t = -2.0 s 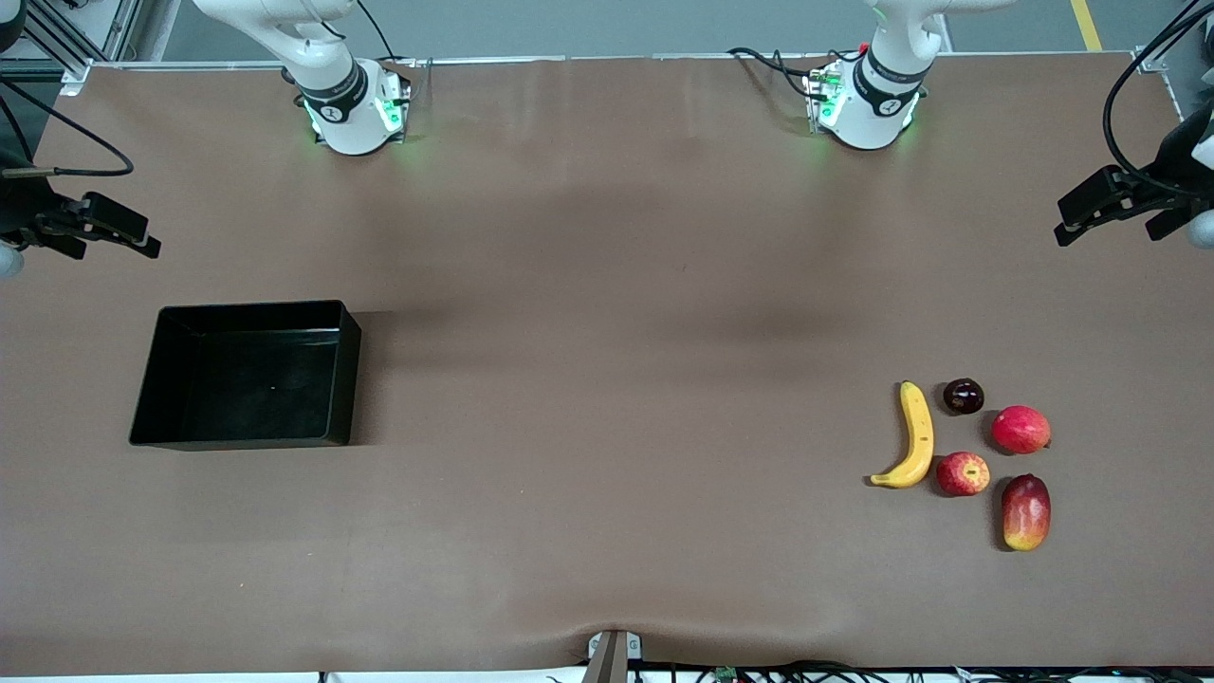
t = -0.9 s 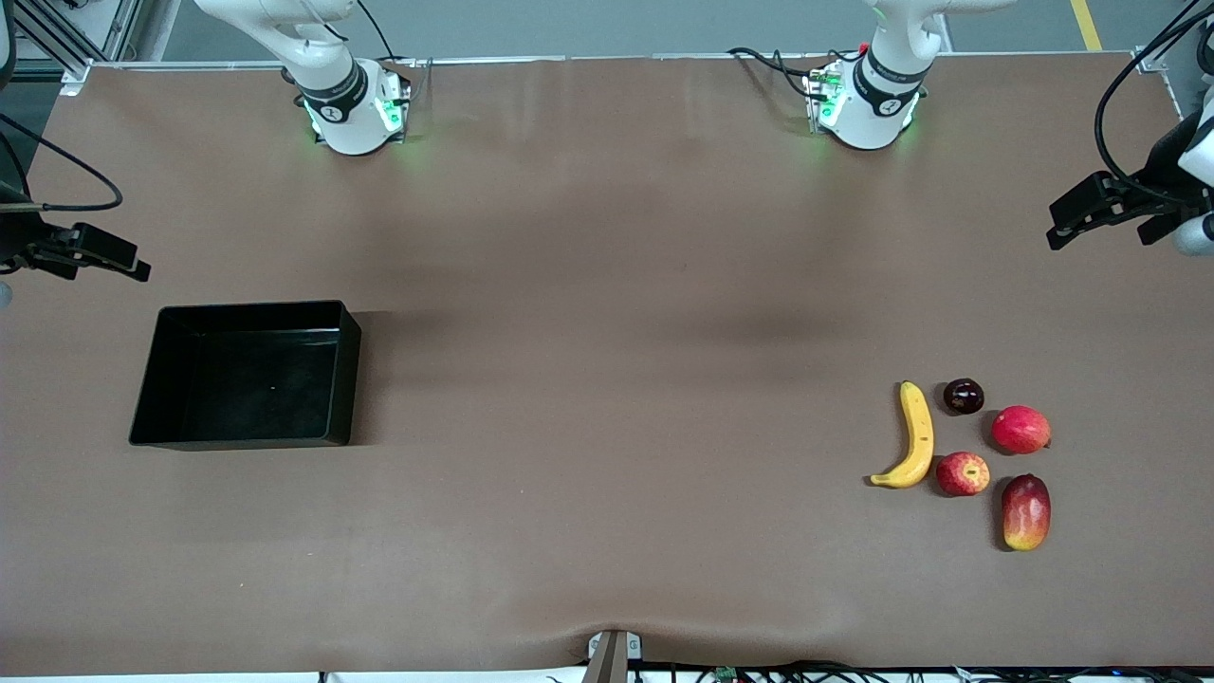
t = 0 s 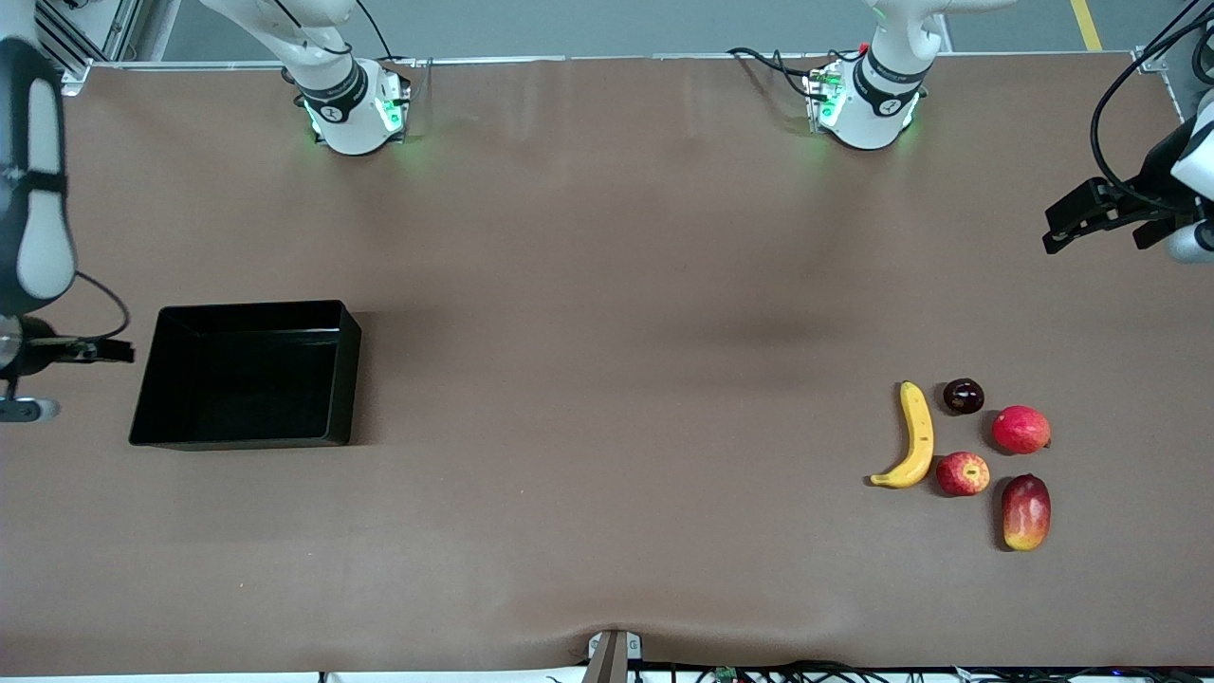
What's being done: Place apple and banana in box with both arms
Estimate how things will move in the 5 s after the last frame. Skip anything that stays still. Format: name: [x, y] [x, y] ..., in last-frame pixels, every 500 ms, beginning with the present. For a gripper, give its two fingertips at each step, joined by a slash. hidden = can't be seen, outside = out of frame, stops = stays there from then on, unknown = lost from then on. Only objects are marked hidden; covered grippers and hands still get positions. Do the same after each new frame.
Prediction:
black box: [247, 376] [247, 376] [247, 376] [260, 359] [334, 353] [471, 360] [574, 364] [639, 368] stops
red apple: [964, 474] [964, 474] [964, 474] [964, 474] [964, 474] [964, 474] [969, 477] [979, 482] [926, 425] [819, 386] [749, 372]
robot's left gripper: [1048, 248]/[1131, 244] [1034, 281]/[1113, 276] [993, 311]/[1067, 309] [996, 381]/[1067, 377] [976, 449]/[1036, 443] [950, 473]/[1006, 468] [944, 481]/[987, 478] [964, 490]/[1002, 488] [912, 428]/[953, 426] [802, 388]/[841, 383] [684, 368]/[720, 362]
robot's right gripper: [62, 355]/[128, 355] [113, 379]/[164, 381] [129, 384]/[154, 380] [154, 373]/[157, 373] [214, 349]/[217, 349] [373, 352]/[376, 352] [493, 351]/[497, 351] [533, 357]/[548, 358] [353, 338]/[409, 351] [199, 339]/[260, 358] [104, 295]/[172, 303]

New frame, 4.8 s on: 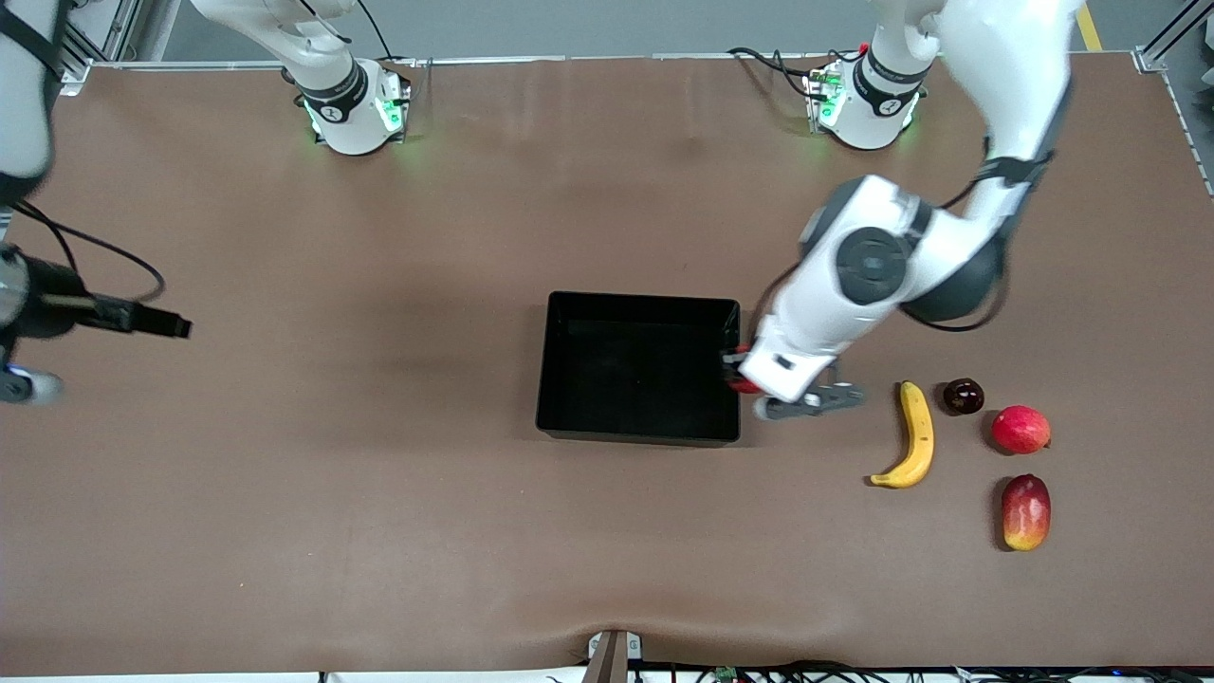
red apple: [749, 372] hidden hidden hidden [677, 349] stops
yellow banana: [912, 440] [912, 440] [912, 440] [912, 440] [912, 440] [912, 440] [911, 439] [909, 439] [894, 440] [834, 425] [740, 394]
robot's left gripper: [731, 377]/[769, 371] [660, 360]/[694, 354] [660, 355]/[692, 349] [671, 370]/[724, 357] [808, 399]/[870, 387] [884, 417]/[944, 418] [892, 432]/[940, 439] [891, 432]/[931, 439] [897, 439]/[917, 443] [834, 424]/[856, 428] [728, 380]/[751, 382]
robot's right gripper: [117, 315]/[184, 327] [103, 285]/[173, 290] [75, 273]/[151, 266] [59, 256]/[138, 245] [54, 254]/[130, 245] [55, 254]/[130, 245] [61, 260]/[136, 250] [65, 264]/[139, 254] [70, 264]/[143, 255] stops

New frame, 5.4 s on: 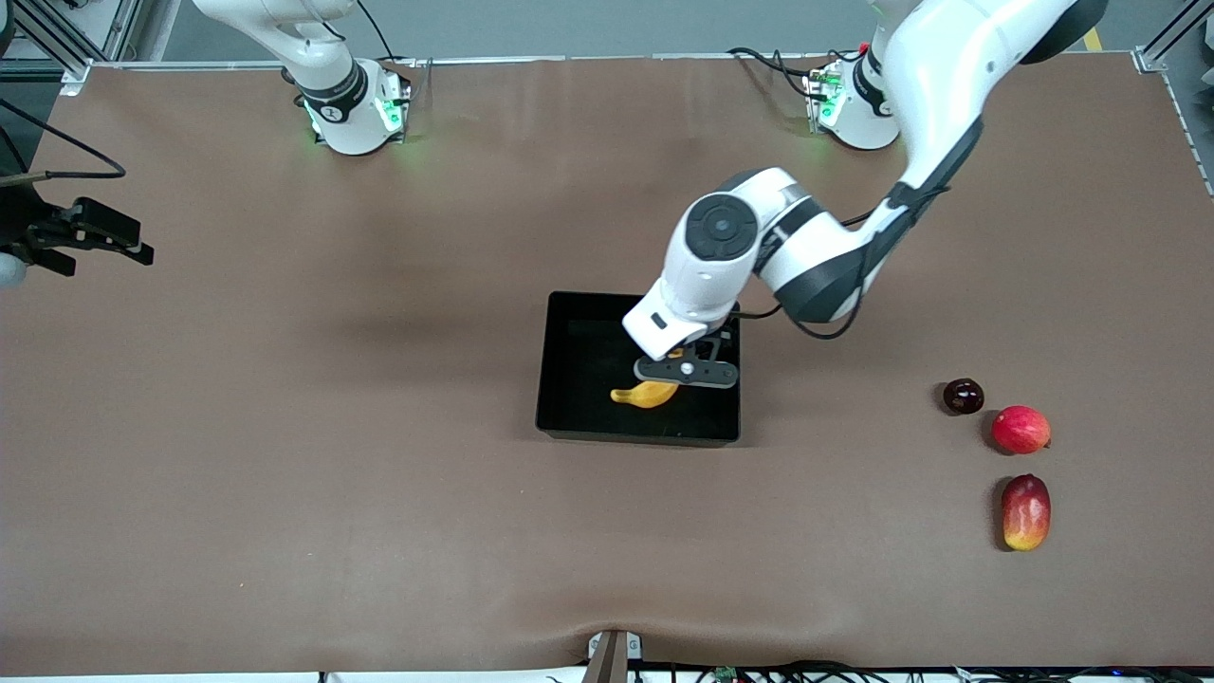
yellow banana: [662, 370] [649, 376] [636, 376] [625, 379] stops
robot's left gripper: [662, 355]/[683, 357] [641, 351]/[661, 353] [625, 362]/[645, 364] [624, 371]/[641, 372] [617, 380]/[650, 381] [674, 401]/[735, 397] [794, 415]/[861, 402] [911, 390]/[987, 378] [970, 362]/[1052, 354] [960, 340]/[1042, 333] [954, 315]/[1035, 309]
robot's right gripper: [76, 268]/[148, 257] [83, 269]/[154, 258] [83, 270]/[154, 260] [83, 270]/[154, 260] [84, 271]/[155, 260] [95, 275]/[164, 264] stops

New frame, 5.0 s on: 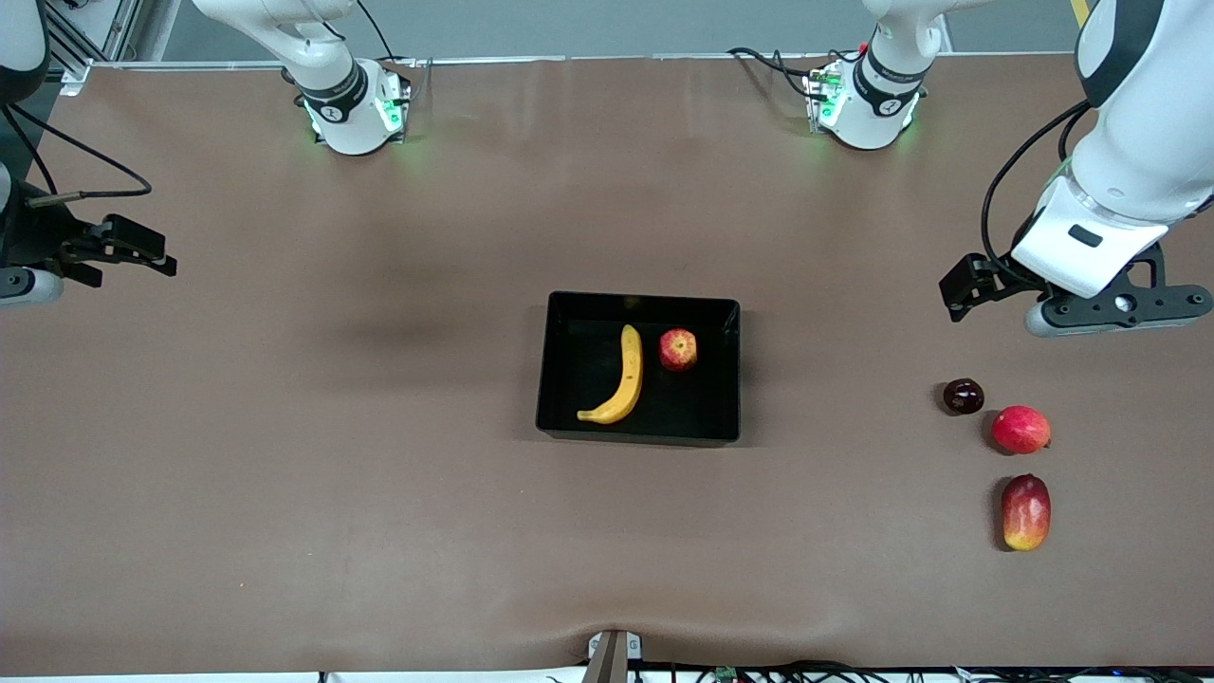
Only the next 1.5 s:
robot's left gripper: [954, 315]/[1035, 309] [958, 290]/[1040, 285] [1002, 242]/[1083, 239] [997, 215]/[1079, 213]

